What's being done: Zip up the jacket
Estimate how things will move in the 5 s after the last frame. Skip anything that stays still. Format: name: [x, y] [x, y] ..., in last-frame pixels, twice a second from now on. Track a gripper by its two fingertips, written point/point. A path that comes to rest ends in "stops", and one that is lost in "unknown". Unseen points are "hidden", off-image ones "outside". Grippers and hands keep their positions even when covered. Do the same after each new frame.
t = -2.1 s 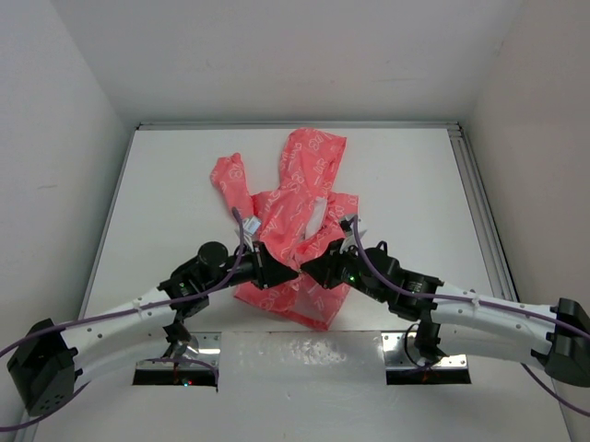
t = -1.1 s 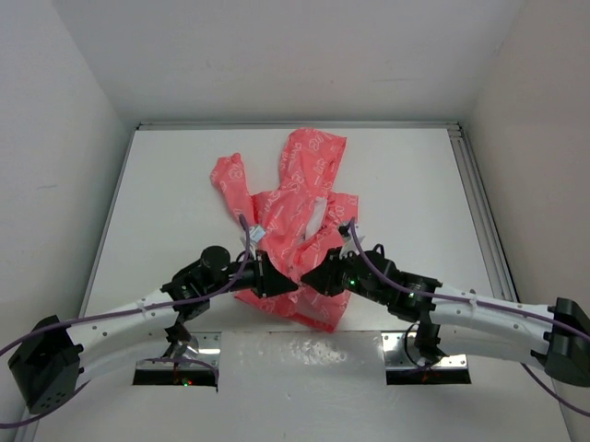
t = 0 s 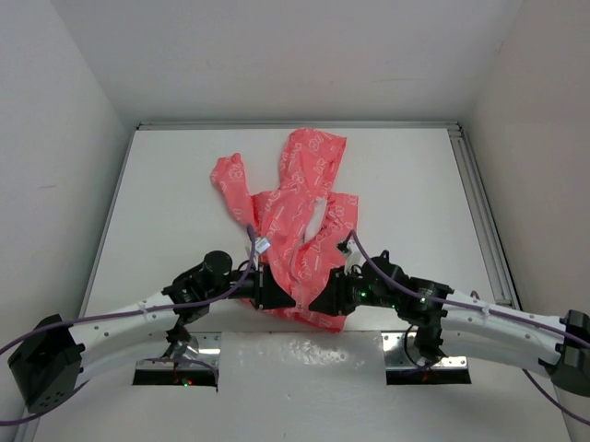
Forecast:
robot's right gripper: [309, 307]/[313, 305] [302, 314]/[308, 311] [301, 315]/[308, 313] [300, 315]/[306, 313] [297, 321]/[303, 319] [297, 320]/[302, 318] [297, 317]/[301, 315] [299, 316]/[303, 314] stops

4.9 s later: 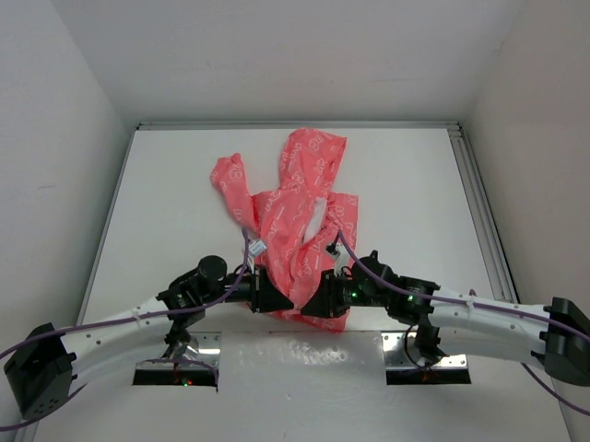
robot's right gripper: [301, 311]/[303, 311] [299, 312]/[303, 310] [300, 311]/[304, 310] [301, 312]/[304, 311] [299, 314]/[306, 311] [299, 315]/[306, 312] [298, 322]/[305, 319] [300, 324]/[308, 321] [295, 328]/[303, 325] stops

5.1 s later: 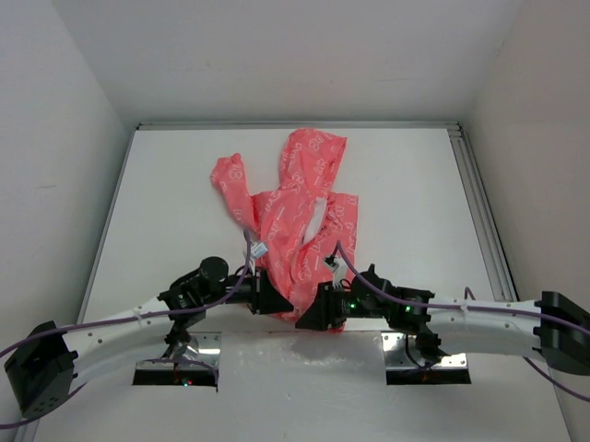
robot's right gripper: [296, 325]/[300, 323] [294, 322]/[298, 320] [294, 318]/[296, 317] [293, 317]/[295, 316] [293, 318]/[293, 318] [290, 312]/[290, 312] [292, 307]/[293, 307] [293, 307]/[293, 307] [298, 304]/[298, 304] stops

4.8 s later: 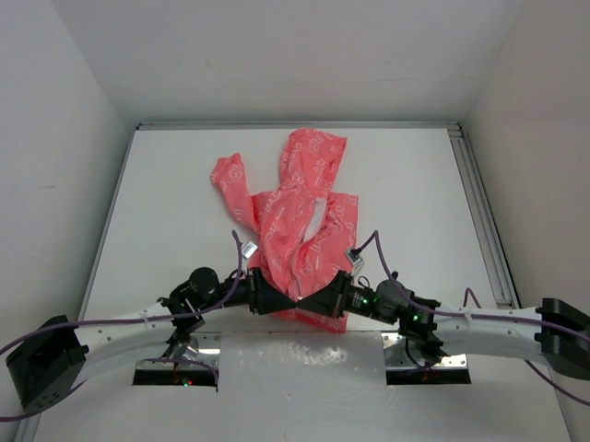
robot's left gripper: [293, 301]/[296, 303] [294, 300]/[295, 301] [290, 305]/[292, 305] [289, 304]/[289, 305] [277, 305]/[278, 306] [270, 308]/[271, 309] [258, 287]/[266, 288] [261, 265]/[281, 268] [279, 251]/[301, 258] [284, 250]/[302, 255] [290, 259]/[297, 260]
robot's right gripper: [297, 304]/[297, 304] [299, 304]/[299, 304] [291, 288]/[291, 288] [287, 251]/[287, 251] [329, 172]/[329, 172] [358, 120]/[358, 121] [343, 226]/[349, 228] [328, 222]/[336, 226] [327, 222]/[334, 228] [325, 216]/[331, 223] [330, 216]/[331, 217]

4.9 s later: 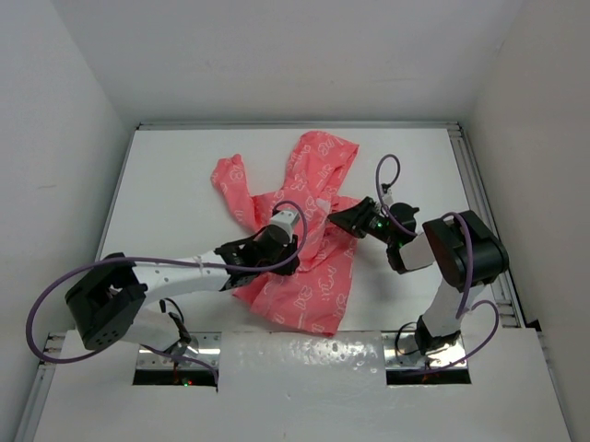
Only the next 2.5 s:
robot's left gripper: [289, 258]/[297, 260] [292, 259]/[296, 260] [291, 258]/[295, 259] [282, 243]/[286, 243] [255, 223]/[286, 224] [219, 210]/[248, 211]
robot's right gripper: [329, 216]/[331, 218] [330, 218]/[331, 219] [332, 214]/[332, 214] [334, 166]/[334, 166] [335, 133]/[360, 141] [367, 205]/[392, 199]

